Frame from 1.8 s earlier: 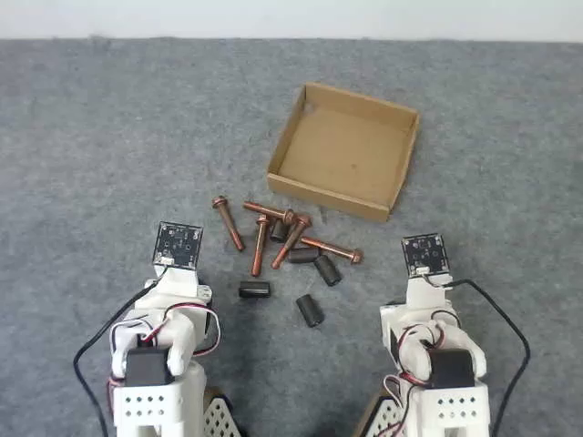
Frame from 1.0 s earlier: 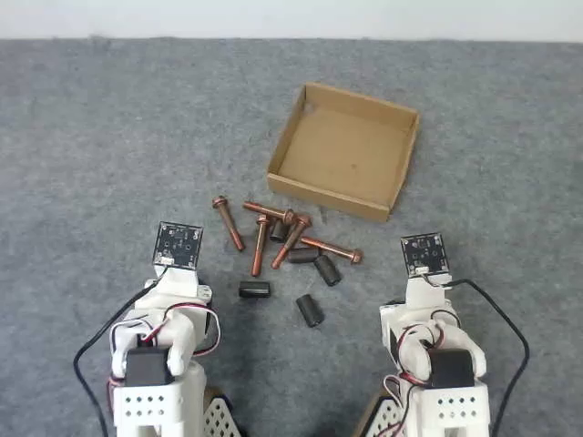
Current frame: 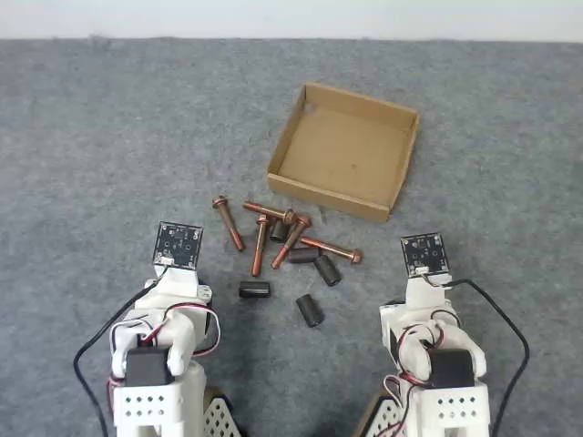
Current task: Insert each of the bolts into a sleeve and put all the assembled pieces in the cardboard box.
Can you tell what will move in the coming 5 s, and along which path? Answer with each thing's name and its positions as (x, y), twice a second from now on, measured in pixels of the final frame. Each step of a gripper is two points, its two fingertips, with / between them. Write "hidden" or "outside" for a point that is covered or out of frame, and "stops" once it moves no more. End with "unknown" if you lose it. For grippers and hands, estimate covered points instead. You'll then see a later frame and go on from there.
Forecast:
left gripper: (184, 280)/(191, 280) (184, 280)/(191, 280) (184, 280)/(191, 280) (180, 256)/(187, 256) (174, 244)/(182, 244) stops
right gripper: (404, 302)/(412, 301) (404, 302)/(412, 301) (404, 302)/(412, 301) (404, 302)/(412, 301) (430, 281)/(438, 282) (433, 251)/(441, 251) (389, 233)/(399, 230) (348, 247)/(363, 241) (322, 266)/(344, 256) (319, 273)/(343, 261) (320, 274)/(341, 263)

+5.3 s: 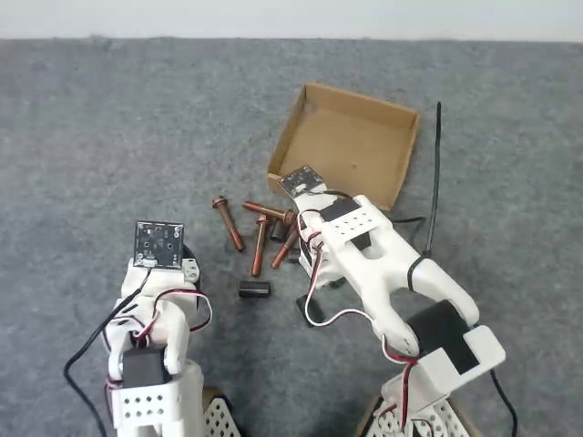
black sleeve: (332, 274) (392, 267) (429, 284) stops
left gripper: (172, 242)/(179, 242) (172, 242)/(179, 242) (172, 242)/(179, 242) (171, 242)/(179, 242) (171, 242)/(179, 242) (171, 242)/(179, 242) (170, 242)/(177, 242) (155, 231)/(162, 230) (154, 217)/(163, 215) (190, 222)/(207, 219) (200, 224)/(225, 218)
right gripper: (322, 274)/(339, 265) (383, 264)/(400, 260) (420, 279)/(438, 280) stops

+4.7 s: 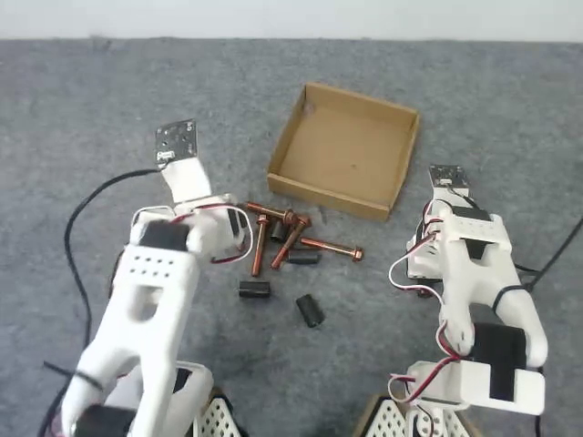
black sleeve: (427, 284) (427, 284) (427, 284) (427, 284) (427, 284) (428, 273) (428, 257) hidden (370, 141) (349, 180) (341, 177)
copper bolt: (229, 223) (229, 223) (226, 225) (225, 225) (222, 232) (216, 241) (210, 244) stops
left gripper: (198, 223)/(222, 218) (201, 224)/(227, 217) (207, 217)/(228, 212) (215, 212)/(229, 209) (214, 218)/(226, 216) (208, 226)/(220, 224) (202, 229)/(214, 227) stops
right gripper: (419, 280)/(437, 280) (419, 280)/(437, 280) (419, 280)/(437, 280) (419, 280)/(437, 280) (419, 280)/(437, 280) (419, 269)/(437, 269) (422, 218)/(440, 218) (406, 154)/(424, 152) (361, 139)/(380, 133) (339, 179)/(358, 171) (331, 175)/(350, 168)

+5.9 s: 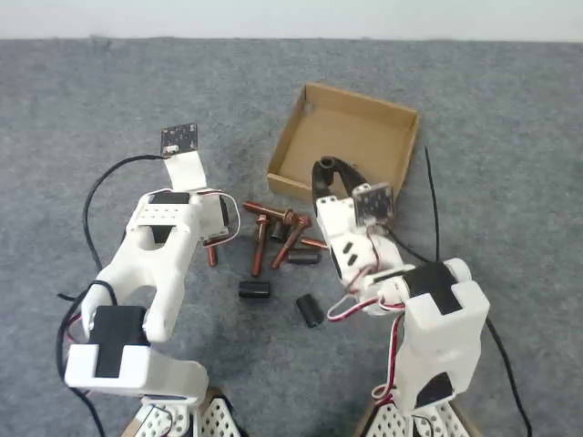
black sleeve: (326, 170) (342, 203) (323, 226) (299, 238) (292, 243) (295, 242) (297, 240) hidden hidden hidden hidden
copper bolt: (210, 239) (210, 239) (215, 235) (235, 207) (258, 174) (266, 170) (274, 166) (288, 182) (300, 196) stops
left gripper: (202, 224)/(214, 222) (202, 224)/(214, 222) (207, 220)/(219, 218) (228, 194)/(240, 193) (252, 161)/(264, 163) (261, 158)/(274, 159) (271, 154)/(284, 156) (283, 172)/(297, 175) (293, 187)/(307, 192) stops
right gripper: (317, 168)/(336, 162) (332, 201)/(352, 195) (314, 226)/(333, 218) (290, 239)/(309, 230) (284, 245)/(302, 235) (286, 243)/(304, 233) (289, 242)/(307, 232) (294, 239)/(311, 229) (297, 237)/(315, 227) stops

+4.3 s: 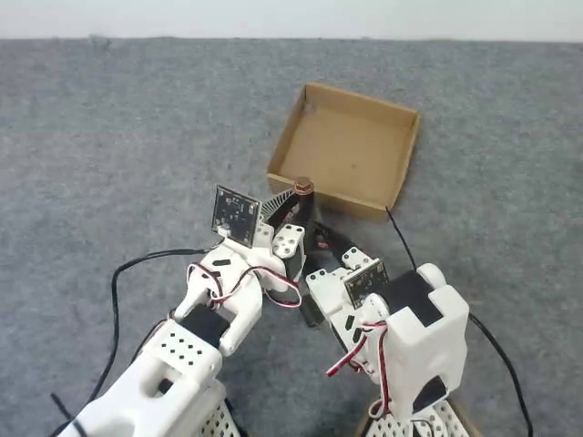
copper bolt: (302, 198) (302, 198) (302, 198) (302, 195) (302, 194) (300, 196) (302, 201) (306, 211) (311, 219) (316, 227) (318, 228)
left gripper: (296, 189)/(310, 194) (296, 189)/(310, 194) (296, 189)/(310, 194) (295, 186)/(310, 190) (295, 185)/(310, 189) (293, 188)/(308, 192) (294, 193)/(309, 197) (299, 201)/(313, 205) (302, 205)/(319, 212) (303, 203)/(331, 214) (304, 200)/(334, 212)
right gripper: (298, 236)/(315, 226) (299, 235)/(316, 225) (299, 235)/(316, 225) (299, 231)/(316, 221) (299, 230)/(316, 220) (299, 230)/(316, 220) (300, 230)/(317, 220) (303, 228)/(320, 218) (306, 226)/(324, 217) (309, 227)/(327, 218) (310, 227)/(329, 218)

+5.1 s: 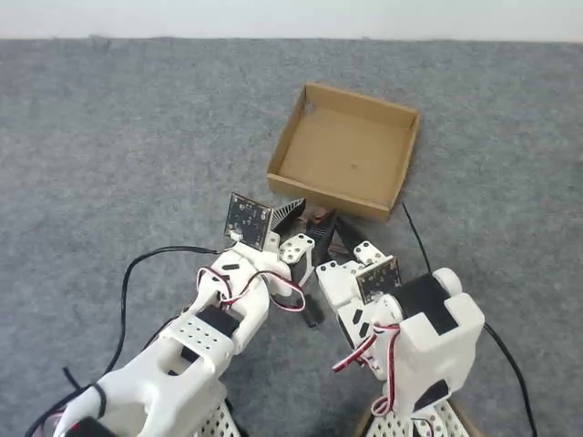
black sleeve: hidden (319, 229) (322, 229) (326, 227) (331, 225) (333, 222) (340, 211) (371, 167) (390, 125) (387, 107) hidden
copper bolt: (319, 229) (319, 229) (322, 229) (326, 226) (331, 224) (333, 221) (340, 210) (371, 167) (390, 126) (388, 113) (390, 129)
left gripper: (304, 199)/(334, 211) (288, 177)/(306, 181) (241, 167)/(249, 167) (215, 193)/(223, 193) (189, 219)/(197, 219) (180, 254)/(187, 254) (164, 256)/(172, 255) (161, 256)/(169, 255) stops
right gripper: (310, 227)/(329, 218) (310, 227)/(329, 218) (312, 226)/(332, 218) (317, 224)/(337, 216) (322, 222)/(342, 214) (324, 218)/(344, 211) (331, 206)/(351, 200) (362, 161)/(384, 157) (380, 118)/(402, 115) (377, 106)/(398, 103) (380, 120)/(400, 119)

